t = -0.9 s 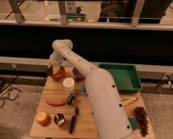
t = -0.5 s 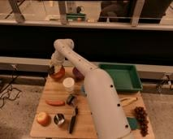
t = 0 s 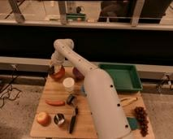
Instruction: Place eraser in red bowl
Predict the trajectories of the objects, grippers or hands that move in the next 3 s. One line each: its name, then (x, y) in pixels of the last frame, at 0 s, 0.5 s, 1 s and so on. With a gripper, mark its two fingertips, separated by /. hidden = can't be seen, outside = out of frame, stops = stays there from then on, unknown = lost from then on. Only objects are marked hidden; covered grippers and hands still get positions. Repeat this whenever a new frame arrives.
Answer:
robot's right gripper: (53, 71)/(50, 67) (57, 74)/(48, 63) stops

